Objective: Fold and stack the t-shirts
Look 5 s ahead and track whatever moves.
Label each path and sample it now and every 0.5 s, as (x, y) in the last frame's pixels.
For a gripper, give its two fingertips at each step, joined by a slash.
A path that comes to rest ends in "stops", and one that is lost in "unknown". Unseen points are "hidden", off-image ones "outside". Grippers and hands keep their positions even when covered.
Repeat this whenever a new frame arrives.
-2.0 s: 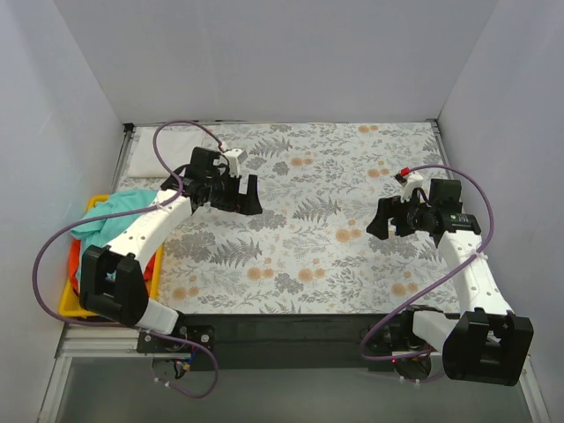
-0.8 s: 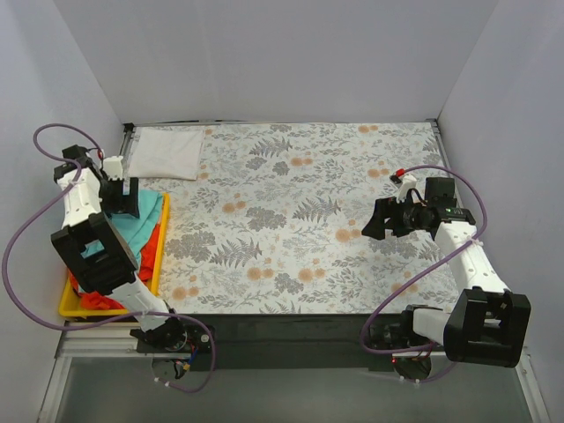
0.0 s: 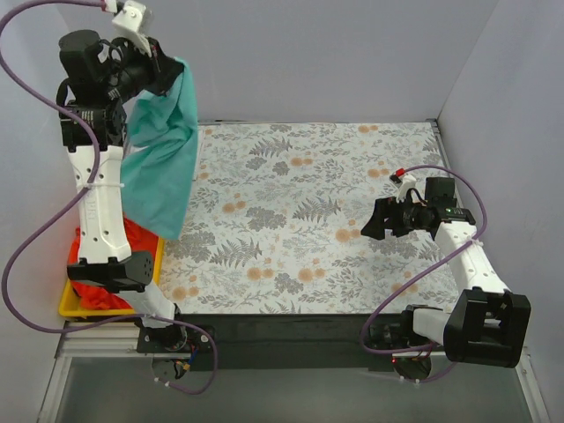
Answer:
teal t-shirt: (160, 154) (265, 103) (300, 183) (300, 184) (299, 197) (295, 219) stops
robot's left gripper: (178, 63)/(181, 64) (192, 70)/(211, 75) (200, 189)/(221, 189) (229, 200)/(245, 205) (221, 234)/(224, 235) (224, 139)/(239, 145) (232, 151)/(247, 154) (232, 155)/(248, 158) (232, 156)/(248, 158) (245, 158)/(254, 161) (251, 159)/(253, 160)
robot's right gripper: (362, 231)/(382, 225) (366, 222)/(388, 214) (361, 212)/(382, 198) (359, 196)/(376, 186) (372, 235)/(380, 227) (387, 167)/(396, 160) (383, 176)/(392, 169) (383, 184)/(391, 177) (383, 187)/(384, 187) stops

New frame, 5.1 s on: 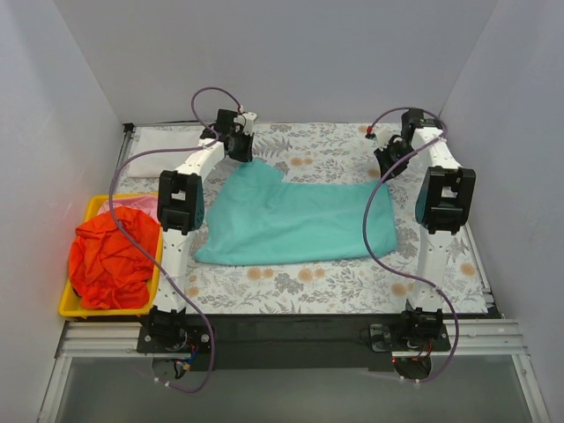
teal t-shirt: (295, 219) (295, 135) (306, 144) (296, 198) (300, 262) (303, 247) (306, 229) (306, 231) (307, 239) (307, 248) (307, 249)
robot's left gripper: (250, 158)/(252, 159) (223, 78)/(225, 79) (157, 87)/(161, 89) (149, 50)/(153, 51) (219, 151)/(221, 152) (237, 155)/(239, 156) (239, 135)/(241, 135) (237, 154)/(239, 155) (237, 170)/(239, 171) (235, 203)/(236, 204) (232, 211)/(234, 211)
robot's right gripper: (383, 180)/(383, 180) (414, 107)/(414, 107) (473, 109)/(473, 109) (466, 85)/(466, 85) (399, 171)/(399, 171) (385, 163)/(385, 163) (389, 152)/(389, 152) (389, 159)/(389, 159) (394, 162)/(394, 162) (391, 184)/(391, 184) (390, 191)/(390, 191)

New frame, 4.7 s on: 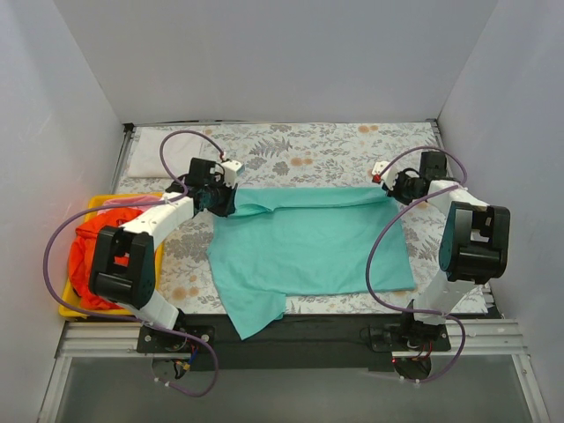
teal t-shirt: (307, 249) (307, 249) (307, 250) (307, 251) (307, 252) (307, 252) (305, 243) (303, 217) stops
robot's left gripper: (233, 209)/(235, 210) (233, 199)/(234, 200) (230, 217)/(232, 218) (229, 228)/(230, 229) (229, 232)/(236, 236) (235, 207)/(243, 210) (231, 216)/(238, 218) (239, 175)/(248, 177) (230, 199)/(240, 208) (227, 238)/(237, 248) (229, 261)/(236, 275)
robot's right gripper: (390, 193)/(390, 193) (392, 184)/(392, 184) (392, 190)/(392, 190) (392, 199)/(392, 199) (395, 206)/(397, 198) (391, 174)/(396, 164) (378, 199)/(383, 192) (379, 174)/(387, 165) (389, 212)/(400, 191) (389, 263)/(395, 248) (392, 257)/(393, 254)

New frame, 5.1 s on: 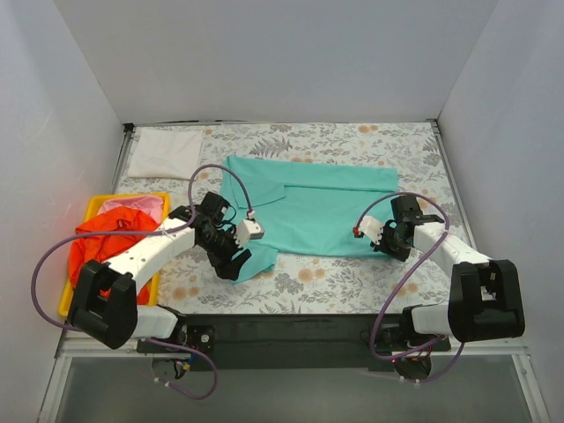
teal t-shirt: (302, 213) (302, 213) (302, 213) (306, 218) (309, 211) (309, 208) stops
robot's left gripper: (230, 263)/(237, 278) (233, 272)/(236, 289) (233, 276)/(234, 278) (236, 252)/(237, 254) (240, 206)/(240, 208) (242, 195)/(243, 197) stops
robot's right gripper: (392, 256)/(393, 255) (393, 255)/(393, 255) (392, 256)/(392, 256) (399, 248)/(399, 248) (397, 219)/(397, 219) (396, 216)/(396, 216) (395, 212)/(395, 212) (395, 211)/(395, 211) (396, 205)/(396, 205) stops

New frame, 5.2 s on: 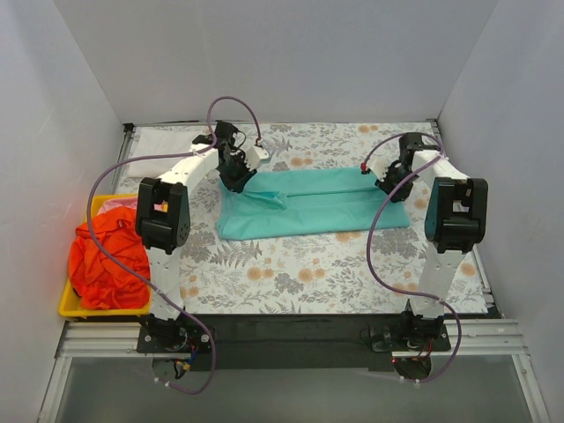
teal t-shirt: (310, 204) (310, 204) (310, 204) (310, 203) (311, 203) (308, 210) (308, 210) (303, 211) (294, 211) (287, 207) (287, 207)
robot's left gripper: (239, 188)/(241, 192) (244, 190)/(250, 193) (264, 201)/(271, 202) (268, 194)/(274, 196) (265, 192)/(270, 194) (275, 162)/(280, 165) (266, 162)/(271, 164) (256, 187)/(261, 188) (271, 169)/(274, 171) (265, 164)/(277, 169) (245, 211)/(252, 223)
robot's right gripper: (394, 201)/(394, 200) (391, 183)/(397, 174) (378, 178)/(385, 171) (377, 180)/(383, 174) (377, 189)/(381, 184) (356, 256)/(358, 248) (359, 229)/(361, 224) (356, 247)/(357, 243) (313, 269)/(312, 264) (319, 227)/(322, 213) (314, 259)/(313, 247)

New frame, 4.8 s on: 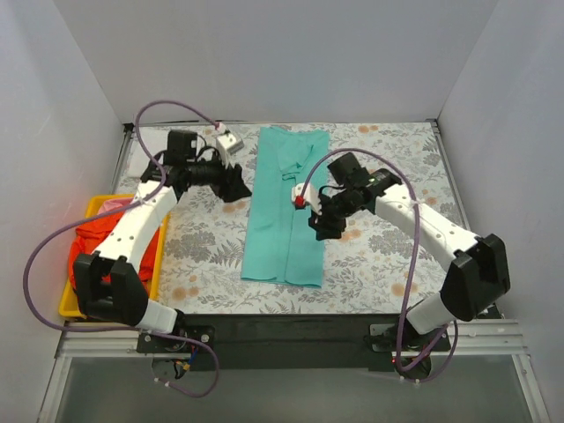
teal t-shirt: (287, 207) (288, 207) (290, 206) (291, 206) (292, 206) (292, 206) (287, 210) (286, 199) (286, 189) (286, 187) (285, 183)
robot's left gripper: (244, 181)/(252, 193) (240, 232)/(245, 247) (237, 257)/(238, 273) (252, 278)/(250, 291) (259, 275)/(257, 286) (265, 279)/(264, 282) (272, 264)/(271, 267) (267, 209)/(268, 211) (264, 186)/(264, 189) (262, 186)/(262, 188) (257, 175)/(260, 181)
robot's right gripper: (316, 240)/(316, 226) (318, 274)/(317, 263) (329, 274)/(327, 259) (332, 290)/(328, 275) (326, 285)/(323, 273) (320, 275)/(320, 275) (320, 264)/(320, 264) (314, 212)/(314, 212) (312, 187)/(312, 187) (310, 187)/(310, 187) (311, 186)/(309, 169)

